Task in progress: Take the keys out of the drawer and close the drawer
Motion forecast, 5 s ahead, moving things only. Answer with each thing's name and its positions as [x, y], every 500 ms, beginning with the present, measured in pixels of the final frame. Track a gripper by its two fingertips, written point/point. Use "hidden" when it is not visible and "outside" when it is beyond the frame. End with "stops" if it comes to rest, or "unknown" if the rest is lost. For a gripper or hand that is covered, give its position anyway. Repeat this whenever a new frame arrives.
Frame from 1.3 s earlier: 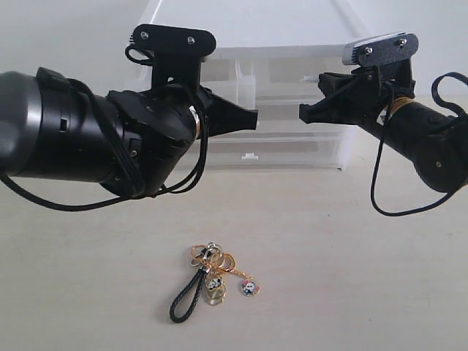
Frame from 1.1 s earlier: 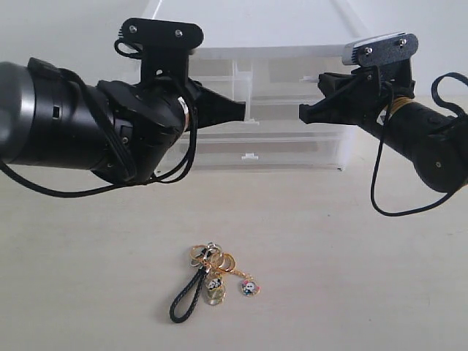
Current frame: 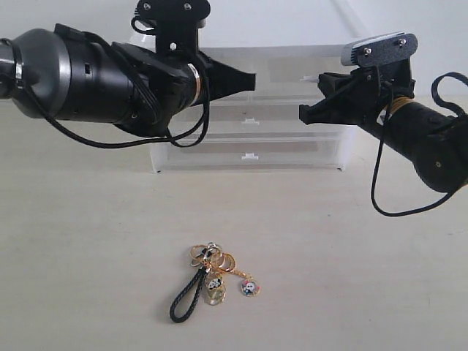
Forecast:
robot's left gripper: [202, 76]/[204, 76] [191, 61]/[195, 62] outside/[3, 65] outside outside outside outside outside outside outside outside
robot's right gripper: [325, 80]/[325, 80] [323, 80]/[323, 80] [356, 67]/[356, 67] [383, 50]/[383, 50] outside outside outside outside outside stops

